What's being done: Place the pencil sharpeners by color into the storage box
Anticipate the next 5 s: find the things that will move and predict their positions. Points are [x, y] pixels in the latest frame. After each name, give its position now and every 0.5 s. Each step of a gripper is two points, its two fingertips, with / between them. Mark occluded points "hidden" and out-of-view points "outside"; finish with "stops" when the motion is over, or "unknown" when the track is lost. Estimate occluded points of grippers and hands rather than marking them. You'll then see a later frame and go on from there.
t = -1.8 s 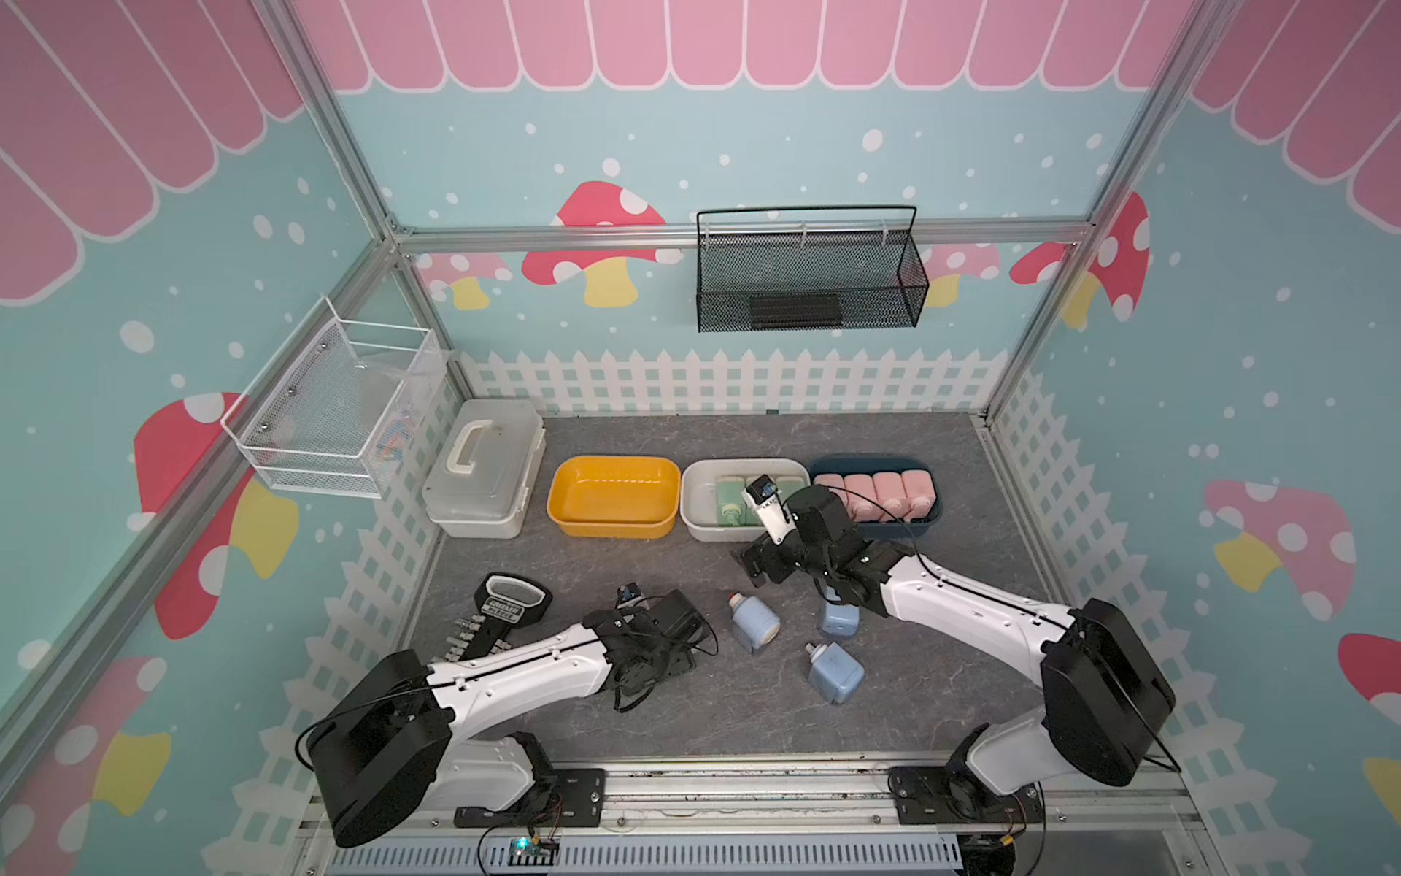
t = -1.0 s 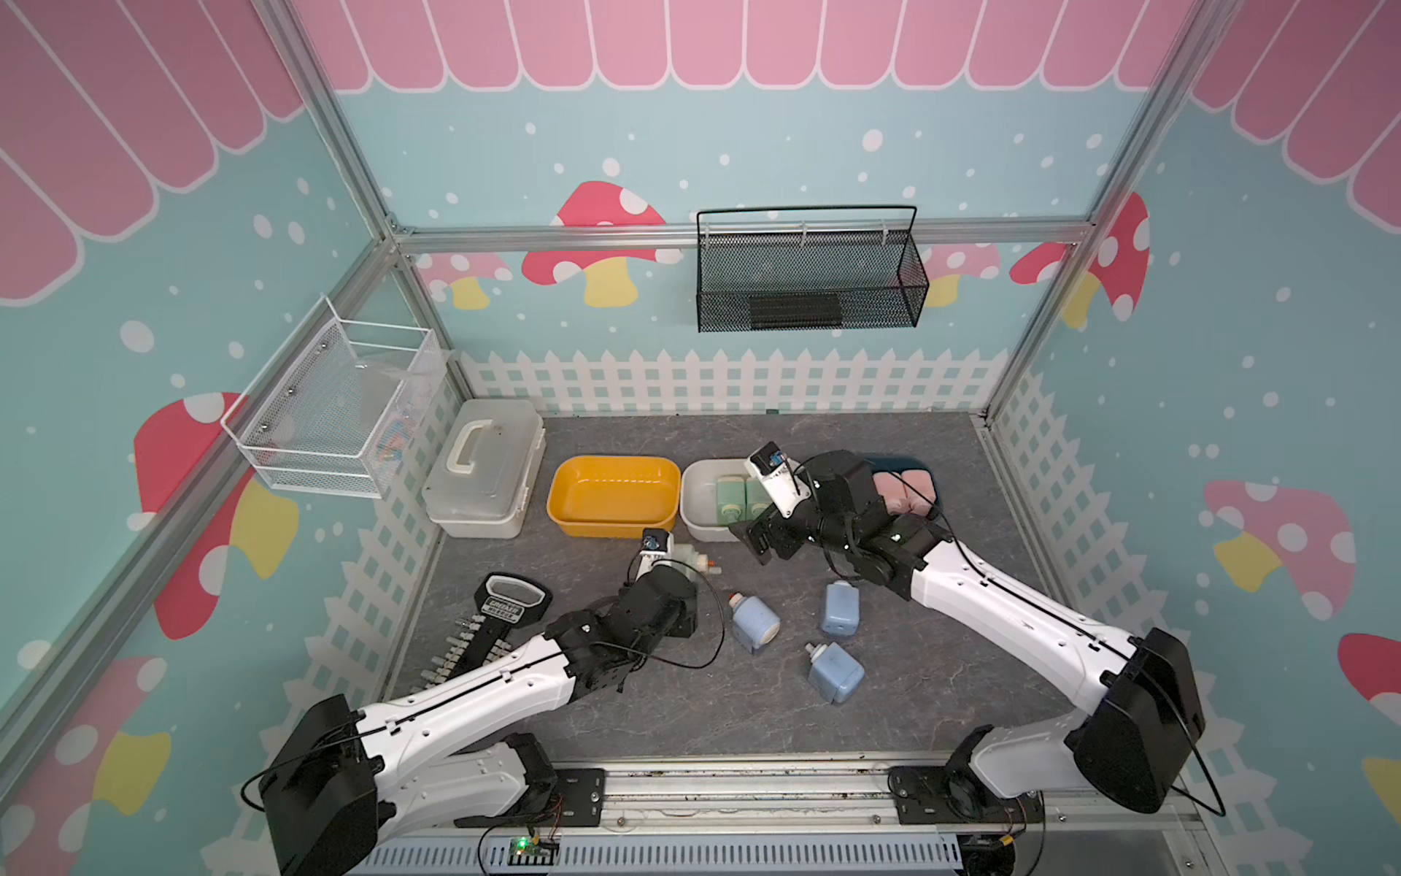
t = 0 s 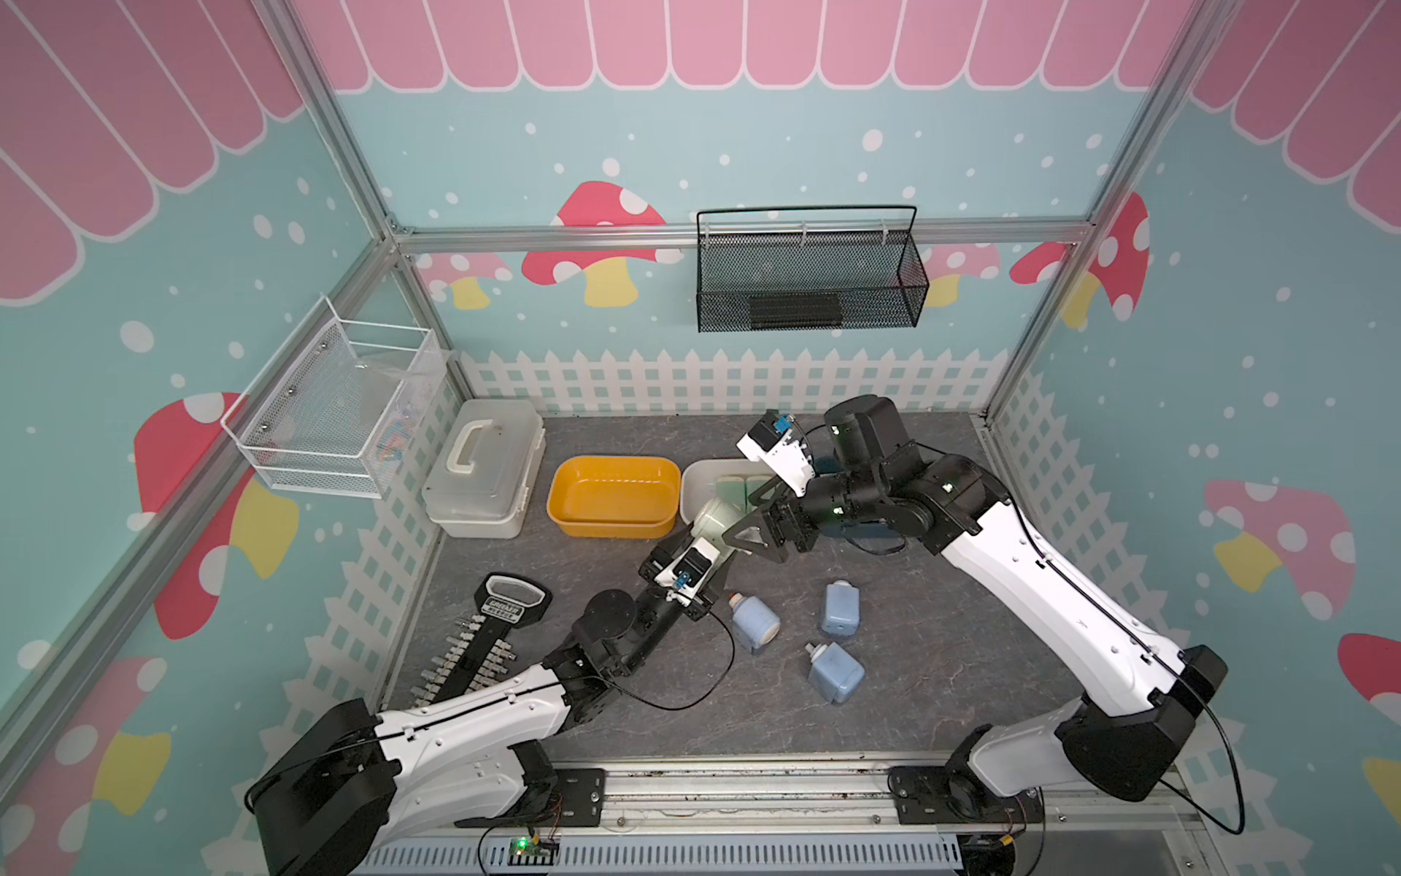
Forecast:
green pencil sharpener: [720, 521] [722, 530] [729, 539] [732, 539] [735, 539] [741, 528] [756, 508] [746, 504] [731, 502] [718, 498] [708, 502]
robot's left gripper: [704, 526]/[735, 553] [710, 528]/[740, 558] [713, 531]/[741, 562] [714, 530]/[742, 561] [707, 518]/[754, 568] [694, 516]/[746, 559] [624, 507]/[682, 520] [577, 525]/[625, 504] [596, 518]/[642, 495] [612, 518]/[658, 497] [611, 507]/[660, 502]
robot's right gripper: [726, 536]/[751, 503] [720, 546]/[738, 521] [724, 541]/[738, 522] [726, 540]/[739, 522] [730, 545]/[742, 525] [736, 533]/[752, 514] [752, 515]/[775, 499] [742, 515]/[765, 501] [715, 494]/[739, 487] [708, 483]/[734, 483] [696, 481]/[722, 484]

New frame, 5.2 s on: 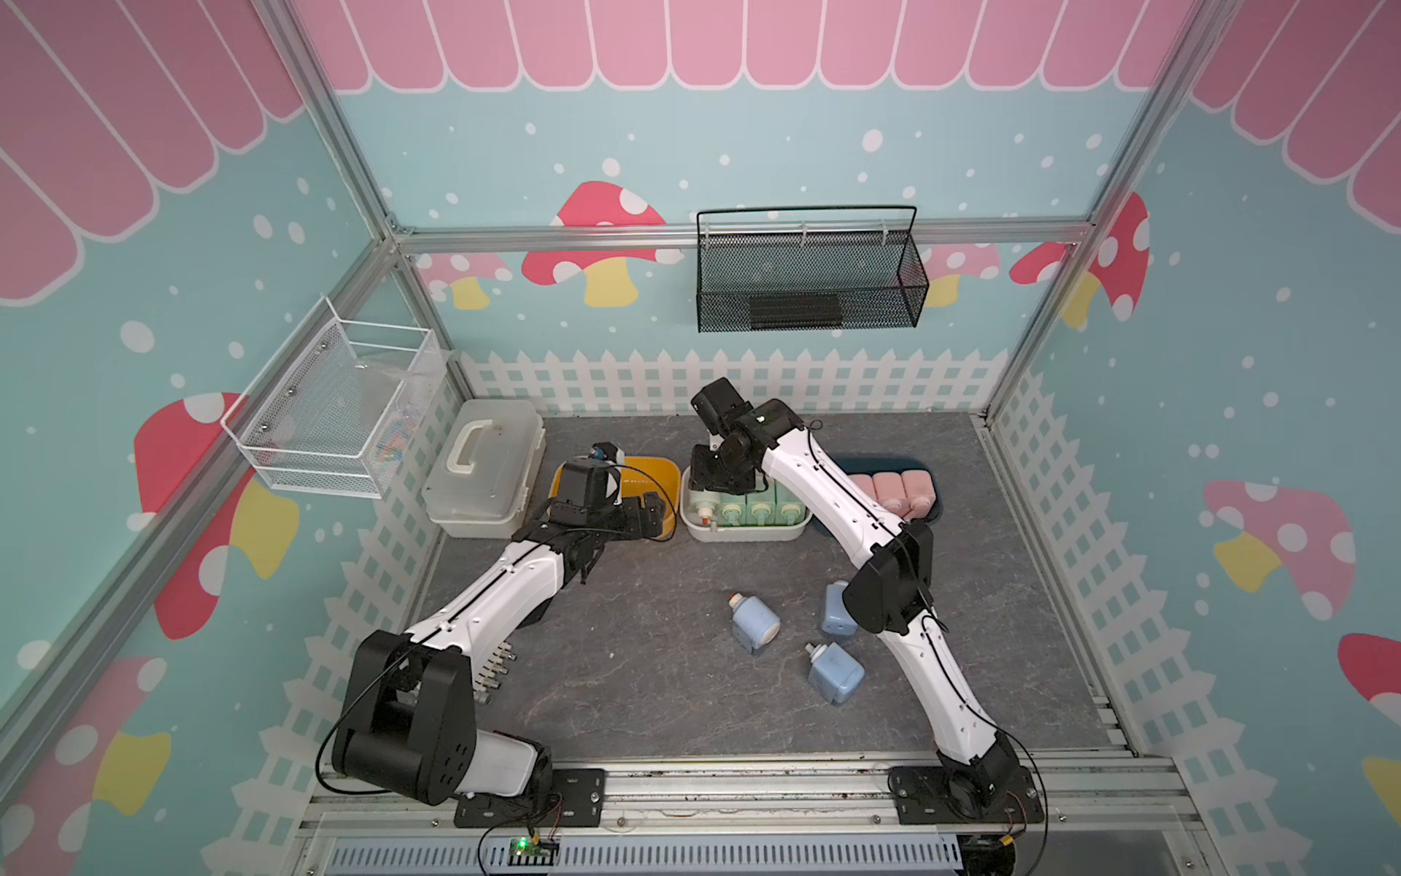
robot's left gripper: [614, 509]/[663, 507] [617, 522]/[666, 520] [620, 523]/[668, 521] [648, 535]/[694, 539] [655, 538]/[700, 540] [655, 526]/[700, 526] [647, 501]/[690, 492] [664, 501]/[704, 486] [683, 506]/[723, 489] [695, 504]/[736, 490] [696, 506]/[740, 497]
robot's right gripper: [695, 483]/[720, 486] [690, 474]/[715, 478] [691, 488]/[716, 491] [691, 488]/[716, 491] [687, 489]/[720, 492] [691, 476]/[730, 478] [711, 485]/[764, 481] [765, 494]/[820, 480] [782, 523]/[836, 498] stops

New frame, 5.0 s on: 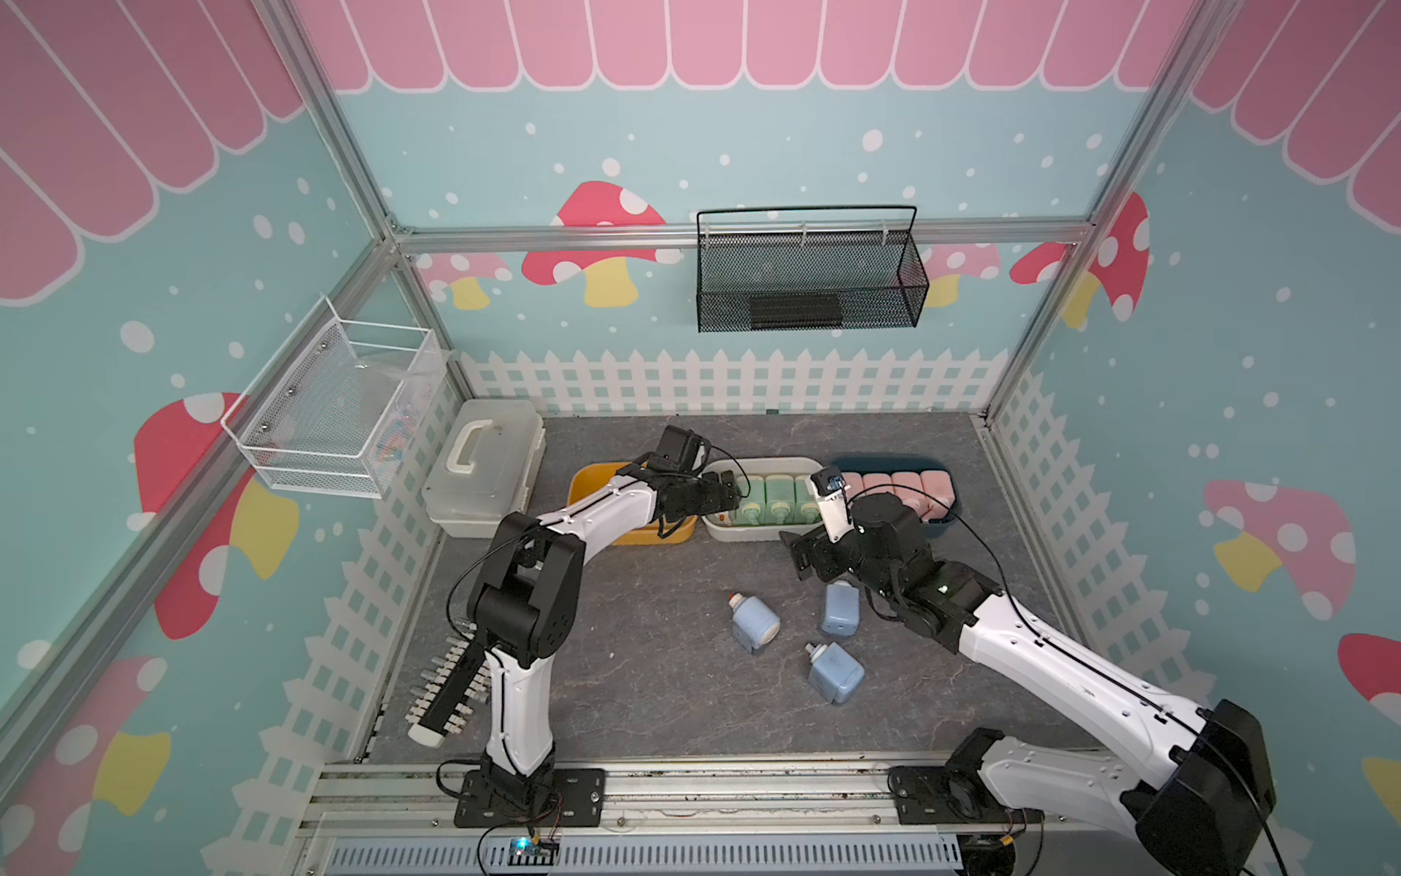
robot's left gripper: [696, 505]/[740, 496] [682, 493]/[729, 498] [692, 515]/[735, 533] [689, 519]/[731, 542] [695, 533]/[733, 563] [713, 545]/[748, 584] [715, 557]/[761, 587] [735, 588]/[779, 618] [753, 593]/[789, 627] stops
robot's right gripper: [782, 533]/[834, 506] [772, 571]/[815, 536] [752, 625]/[786, 586] [753, 640]/[788, 598] [773, 626]/[813, 586] [781, 615]/[822, 575] [793, 609]/[837, 571] [797, 642]/[836, 601] stops

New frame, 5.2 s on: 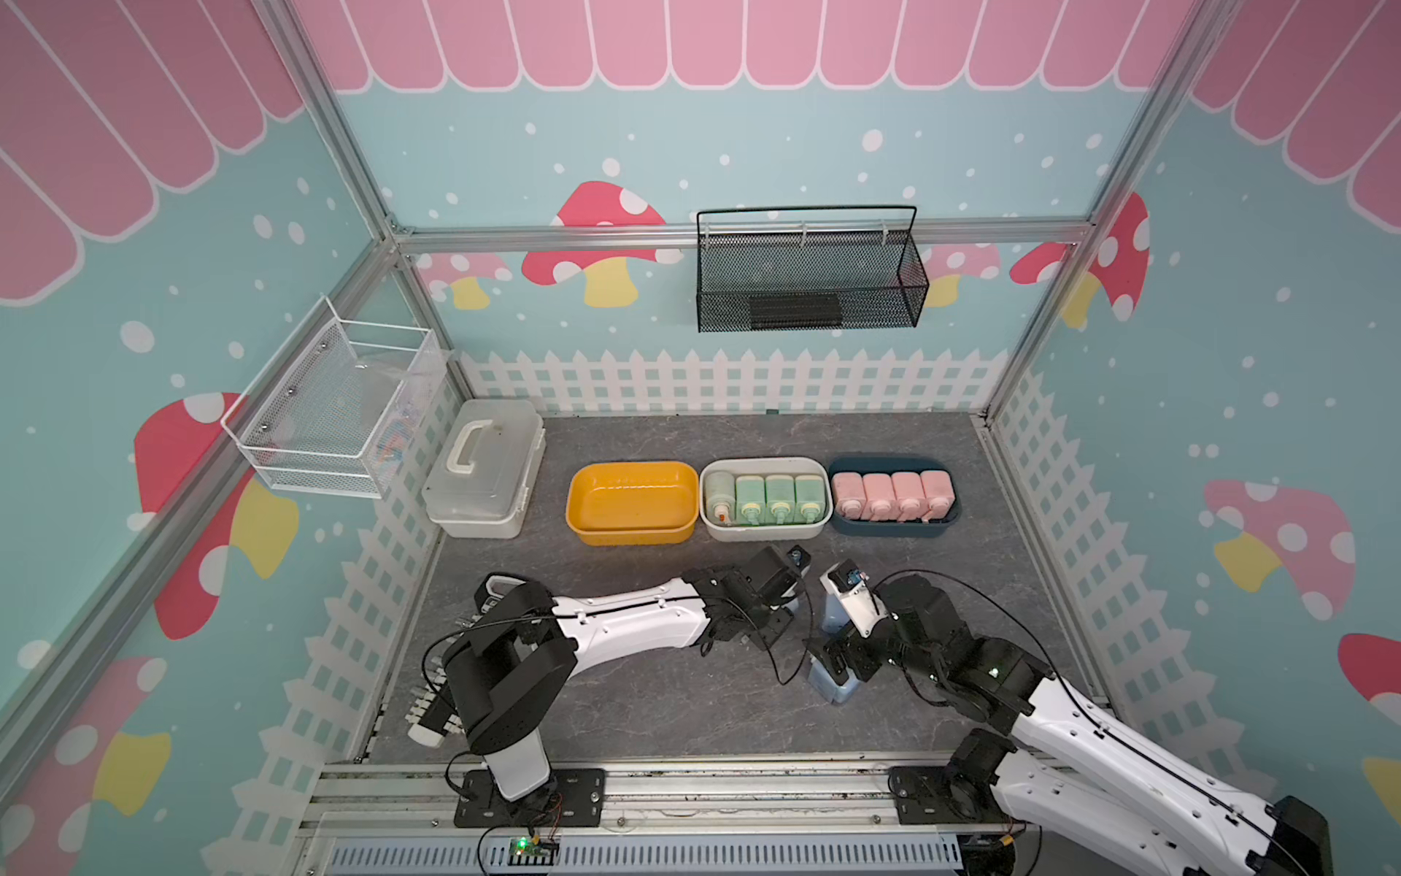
robot's left gripper: [761, 601]/[784, 622] [760, 599]/[783, 619] [725, 581]/[753, 592] [682, 541]/[712, 543] [648, 497]/[677, 494] [637, 490]/[665, 486] [650, 493]/[677, 491] [657, 500]/[684, 497] stops
robot's right gripper: [805, 641]/[846, 602] [798, 650]/[837, 611] [777, 634]/[813, 593] [762, 618]/[795, 572] [748, 611]/[779, 563] [746, 595]/[781, 551] [763, 593]/[803, 555] [766, 595]/[807, 559] stops

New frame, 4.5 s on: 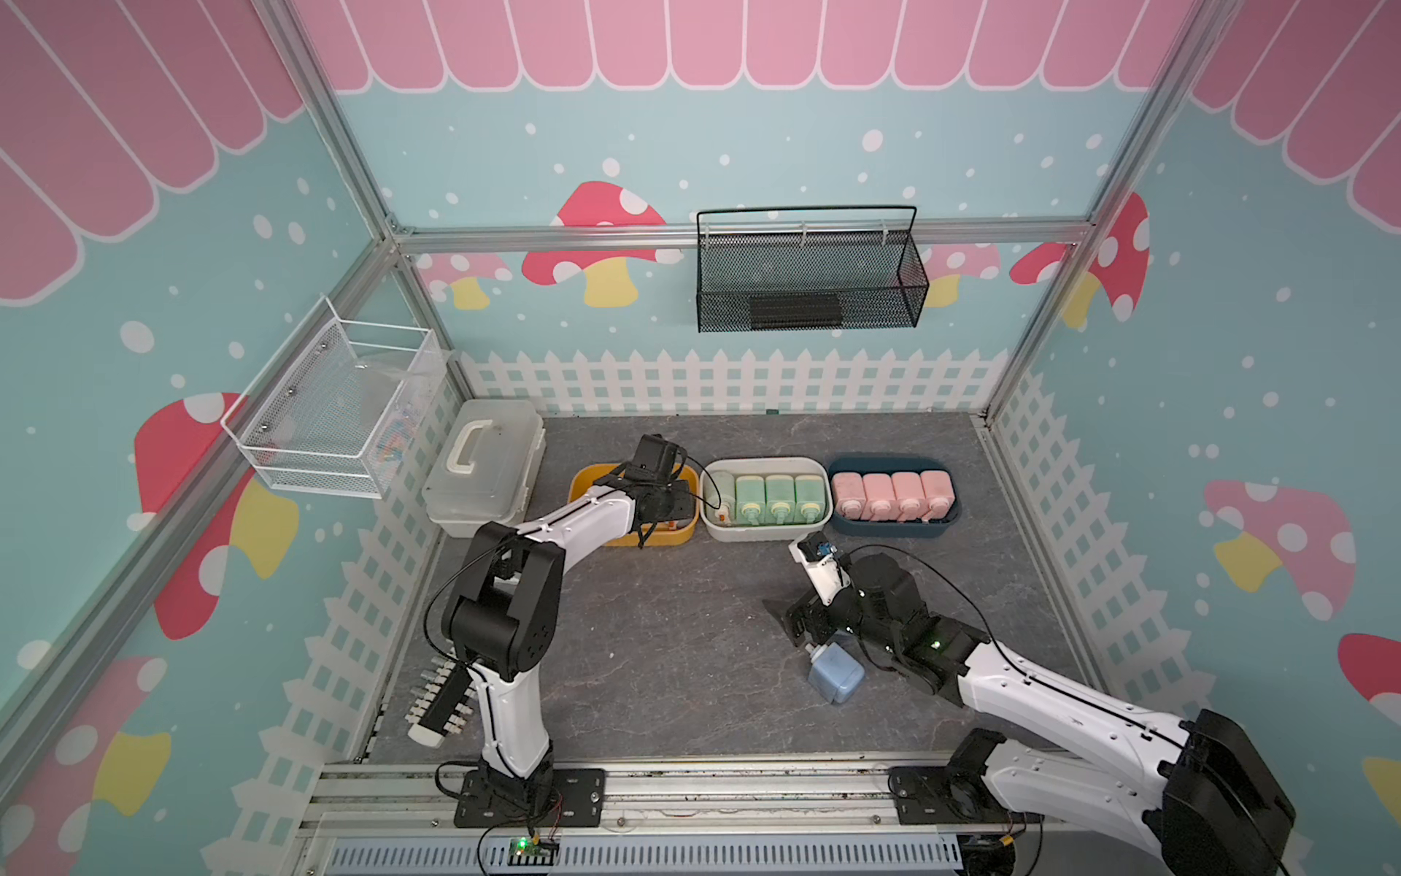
blue pencil sharpener: hidden hidden hidden hidden hidden hidden [838, 609] [829, 604] [779, 605] [759, 617] [753, 624]
robot's left gripper: [662, 504]/[688, 501] [662, 504]/[688, 501] [662, 504]/[690, 502] [669, 500]/[700, 498] [660, 500]/[707, 498] [660, 494]/[712, 496] [685, 502]/[737, 514] [684, 506]/[735, 520] [682, 518]/[731, 538] [681, 540]/[727, 566] [688, 559]/[725, 597]
robot's right gripper: [765, 601]/[806, 565] [766, 603]/[807, 567] [767, 602]/[808, 567] [766, 600]/[807, 565] [769, 602]/[811, 567] [799, 610]/[847, 585] [817, 613]/[866, 604] [816, 609]/[846, 601] [775, 614]/[793, 594] [758, 624]/[768, 599] [755, 633]/[762, 603]

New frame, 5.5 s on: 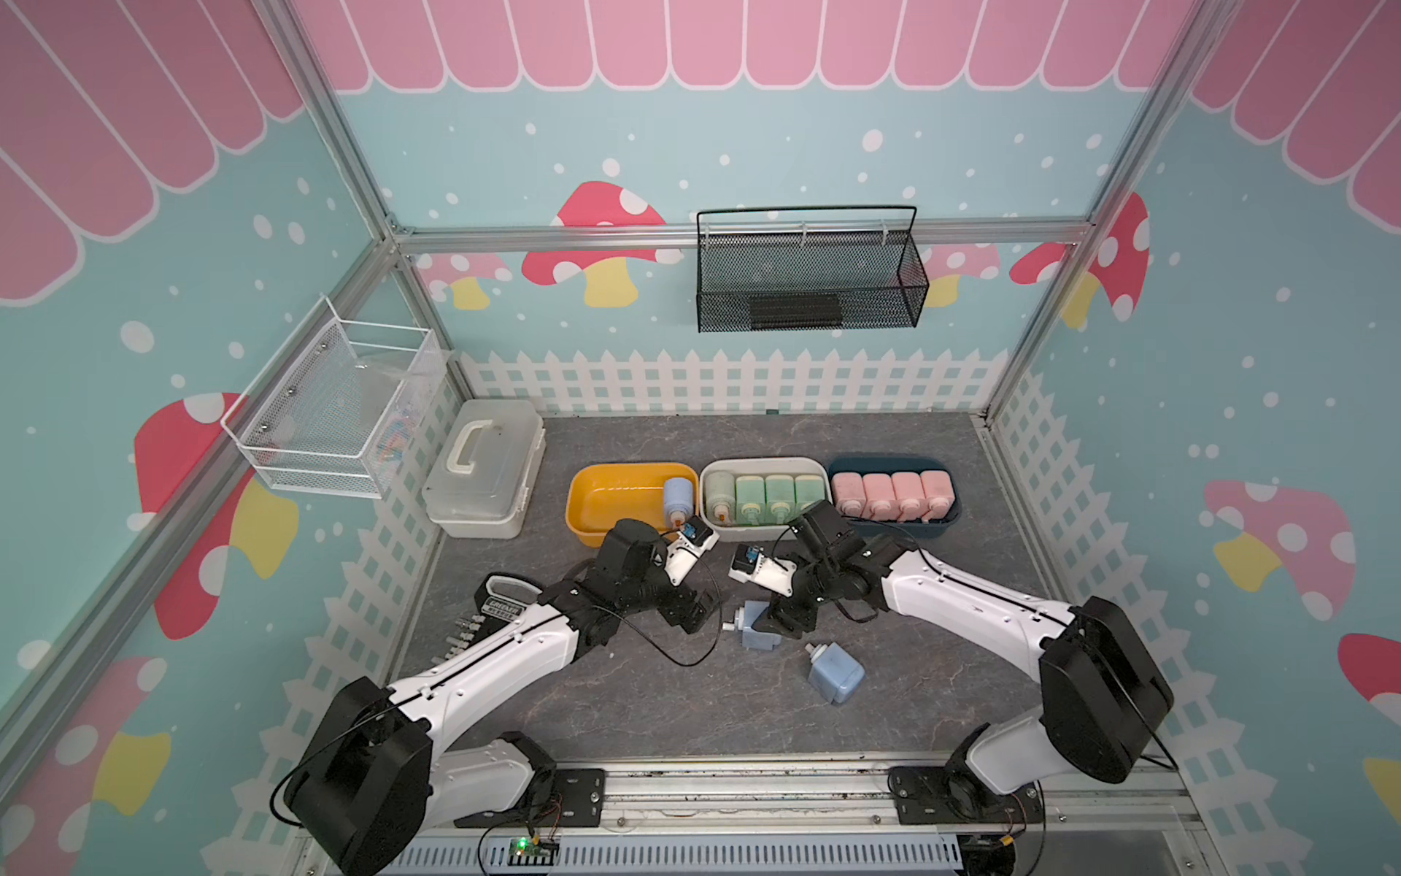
blue pencil sharpener: [755, 626] [757, 624] [757, 624] [757, 624] [758, 624] [759, 624] [760, 619] [756, 604] [738, 586] hidden hidden
robot's left gripper: [691, 558]/[727, 598] [724, 581]/[748, 633] [755, 583]/[762, 640] [766, 596]/[765, 651] [766, 602]/[765, 651] [767, 610]/[767, 642] [766, 605]/[771, 635] [759, 594]/[768, 624] [733, 578]/[751, 603] [690, 544]/[716, 558] [639, 501]/[671, 503]
robot's right gripper: [754, 627]/[762, 591] [775, 616]/[802, 565] [810, 608]/[855, 569] [821, 613]/[867, 577] [821, 613]/[868, 577] [821, 613]/[868, 577] [821, 612]/[868, 577] [817, 605]/[864, 571] [795, 590]/[839, 554] [779, 577]/[823, 542] [778, 566]/[824, 533]

